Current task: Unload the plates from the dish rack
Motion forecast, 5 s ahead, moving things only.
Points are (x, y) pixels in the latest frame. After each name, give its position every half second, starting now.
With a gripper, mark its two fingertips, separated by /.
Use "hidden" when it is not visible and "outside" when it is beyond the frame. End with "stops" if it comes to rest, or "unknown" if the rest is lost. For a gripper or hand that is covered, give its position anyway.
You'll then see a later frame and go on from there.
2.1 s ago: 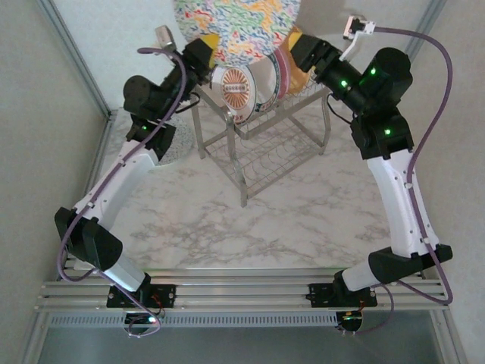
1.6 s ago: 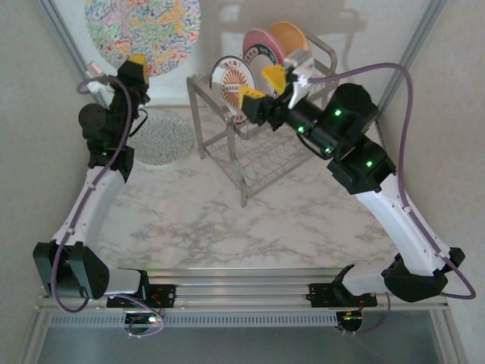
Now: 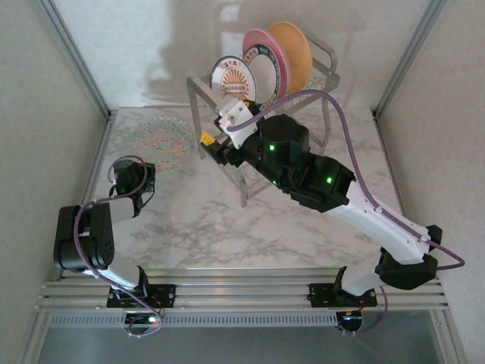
multicolored patterned plate: (154, 151) (154, 145) (155, 140) (158, 138) stops
robot's left gripper: (152, 167)/(152, 166) (153, 164)/(153, 163) (152, 157)/(152, 155) (154, 158)/(154, 146) (153, 159)/(154, 146) (153, 165)/(155, 151) (150, 165)/(152, 151) (146, 149)/(148, 133) (150, 118)/(153, 103) (168, 95)/(172, 85) (176, 74)/(180, 67)
robot's right gripper: (206, 133)/(231, 109) (207, 131)/(233, 107) (206, 132)/(233, 107) (206, 133)/(232, 108) (206, 133)/(232, 108) (206, 132)/(233, 108) (208, 131)/(236, 106) (289, 72)/(325, 65) (312, 54)/(341, 51) (301, 60)/(325, 57) (296, 60)/(314, 58)

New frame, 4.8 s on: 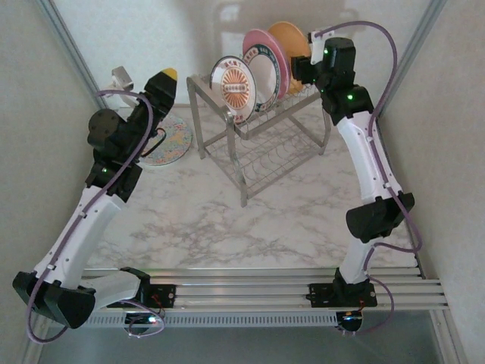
orange plate: (288, 58) (288, 58) (286, 56) (290, 42) (311, 29) (325, 24) (298, 38) (278, 46) (234, 62) (190, 77) (155, 104)
robot's left gripper: (170, 78)/(174, 71) (182, 70)/(187, 65) (184, 71)/(189, 66) (186, 71)/(191, 67) (212, 67)/(218, 63) (257, 69)/(265, 66) (264, 66)/(271, 63) (266, 64)/(267, 63) (235, 58)/(236, 57) (181, 71)/(181, 69) (149, 134)/(149, 132)
robot's right gripper: (299, 59)/(320, 55) (296, 59)/(308, 58) (300, 56)/(305, 56) (304, 45)/(309, 44) (339, 16)/(346, 16) (344, 26)/(350, 27) (314, 42)/(319, 43) (304, 48)/(308, 49) (291, 50)/(308, 52) (261, 71)/(283, 59) (243, 94)/(263, 73)

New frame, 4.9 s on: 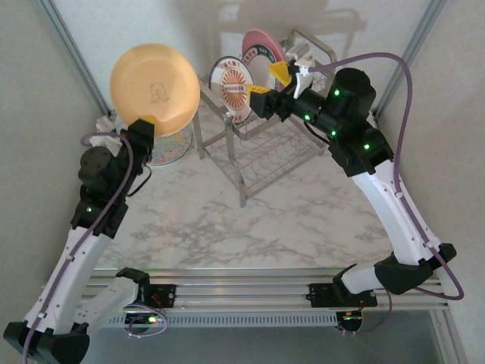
orange plate: (155, 89) (159, 154) (177, 191) (187, 198) stops
robot's left gripper: (151, 120)/(151, 118) (154, 181)/(154, 179) (169, 212)/(169, 210) (177, 218)/(178, 216) (179, 219)/(181, 214) (175, 227)/(181, 212) (167, 213)/(174, 196) (160, 188)/(167, 170) (159, 142)/(166, 126) (162, 130)/(169, 116) (161, 123)/(169, 109)
robot's right gripper: (248, 87)/(269, 69) (228, 131)/(246, 108) (233, 141)/(250, 118) (234, 140)/(252, 117) (233, 141)/(250, 118) (258, 97)/(287, 79) (282, 48)/(313, 42) (277, 47)/(301, 39) (278, 46)/(298, 38) (278, 44)/(294, 37) (282, 42)/(288, 40)

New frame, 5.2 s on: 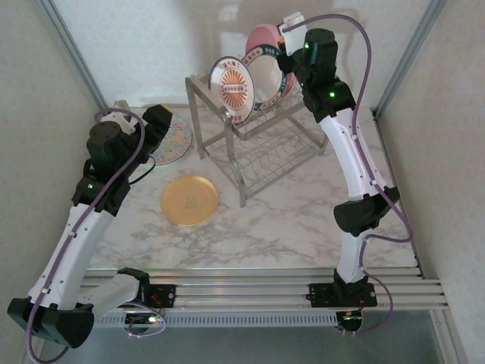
pink plate: (271, 60) (269, 58) (274, 44) (279, 39) (294, 29) (313, 19) (312, 21) (285, 36) (284, 36) (261, 35) (199, 47)
robot's left gripper: (162, 122)/(169, 109) (161, 120)/(168, 107) (161, 119)/(168, 105) (162, 119)/(169, 105) (162, 119)/(169, 105) (175, 98)/(181, 85) (230, 68)/(242, 60) (255, 60)/(270, 55) (260, 55)/(261, 54) (243, 52)/(244, 51) (170, 63)/(171, 62)
robot's right gripper: (284, 40)/(289, 37) (279, 35)/(283, 33) (283, 24)/(287, 21) (288, 19)/(292, 17) (306, 15)/(310, 12) outside outside (324, 13)/(329, 13) (323, 18)/(327, 18) (296, 23)/(324, 19) (281, 29)/(308, 18)

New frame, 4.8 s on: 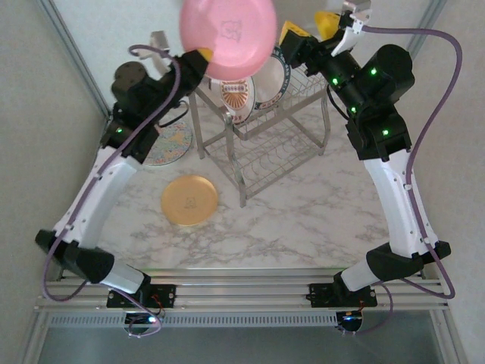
pink plate: (228, 32) (155, 69) (162, 133) (179, 172) (188, 190) (190, 194) stops
robot's left gripper: (208, 54)/(209, 53) (144, 100)/(145, 98) (148, 160)/(149, 159) (164, 193)/(165, 191) (173, 209)/(174, 208) (174, 209)/(175, 207) (174, 211)/(175, 210) (170, 215)/(178, 202) (160, 207)/(171, 190) (157, 128)/(167, 112) (175, 90)/(185, 79)
robot's right gripper: (286, 25)/(315, 16) (276, 35)/(301, 25) (273, 60)/(295, 55) (279, 111)/(298, 108) (281, 162)/(299, 153) (278, 167)/(295, 156) (274, 164)/(291, 153) (271, 163)/(288, 152) (273, 129)/(295, 122) (287, 70)/(310, 73) (282, 60)/(297, 65)

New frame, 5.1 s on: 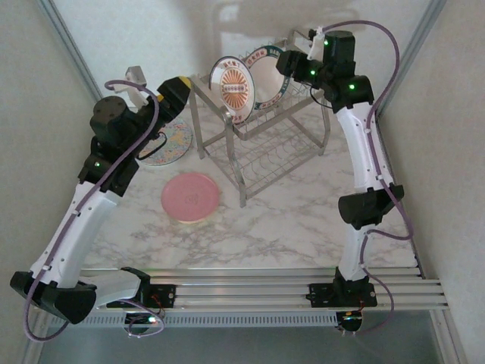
white plate with green rim: (265, 77) (265, 77) (264, 77) (264, 74) (284, 52) (297, 45) (300, 46) (291, 49) (280, 51) (249, 57) (186, 105)
robot's left gripper: (178, 91)/(188, 80) (181, 90)/(191, 80) (182, 87)/(192, 77) (174, 84)/(183, 74) (179, 71)/(188, 62) (236, 70)/(245, 63) (265, 76)/(272, 69) (268, 70)/(272, 65) (270, 68)/(270, 67) (232, 70)/(232, 70) (168, 126)/(168, 125)
robot's right gripper: (280, 61)/(293, 66) (276, 64)/(284, 67) (278, 68)/(280, 68) (277, 65)/(279, 66) (302, 40)/(304, 41) (333, 37)/(335, 38) (324, 38)/(325, 39) (313, 44)/(314, 45) (310, 43)/(313, 47) (309, 43)/(320, 48) (278, 76)/(296, 68)

